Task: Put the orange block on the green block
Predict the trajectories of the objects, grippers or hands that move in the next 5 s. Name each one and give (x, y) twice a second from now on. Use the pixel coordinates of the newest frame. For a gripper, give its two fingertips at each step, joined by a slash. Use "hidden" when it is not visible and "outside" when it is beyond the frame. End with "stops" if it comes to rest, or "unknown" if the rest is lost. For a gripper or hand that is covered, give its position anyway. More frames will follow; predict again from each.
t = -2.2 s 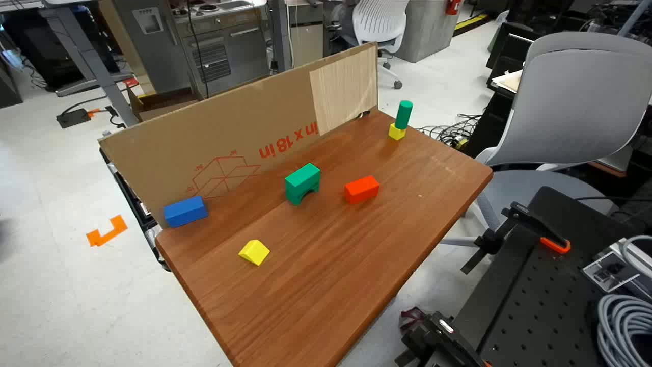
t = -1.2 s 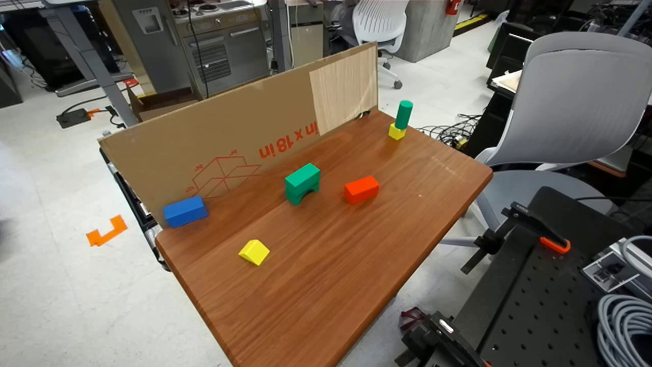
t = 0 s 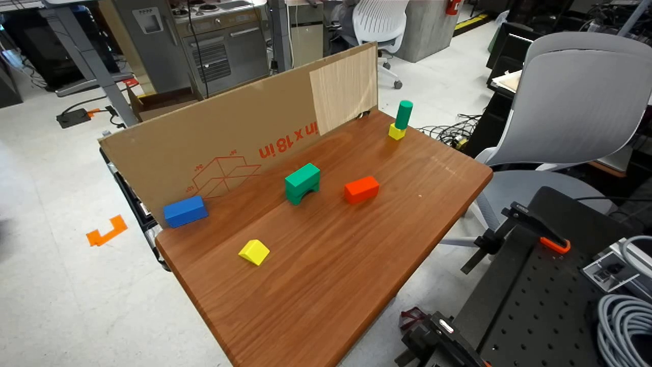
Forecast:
gripper: outside outside (538, 3)/(492, 43) (465, 123)/(415, 152) (455, 180)/(410, 200) (446, 200)/(403, 216) (430, 193)/(390, 205) (411, 186)/(372, 197) (393, 174)/(353, 185) (388, 184)/(350, 197) (385, 188)/(350, 204)

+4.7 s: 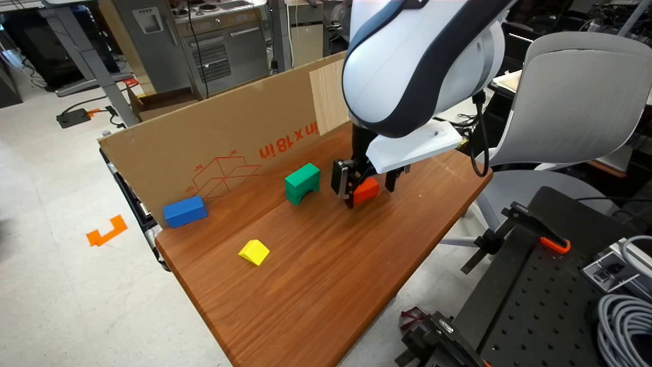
orange block: (362, 190) (360, 187) (358, 183) (334, 146) (313, 140) (301, 151) (306, 160) stops
gripper: (388, 189)/(351, 204) (378, 189)/(351, 202) (372, 184)/(347, 196) (347, 144)/(318, 155) (326, 139)/(297, 151) (316, 151)/(289, 165) (321, 162)/(295, 177) (326, 164)/(300, 179) (325, 159)/(300, 175) (323, 160)/(295, 179) (325, 155)/(289, 178)

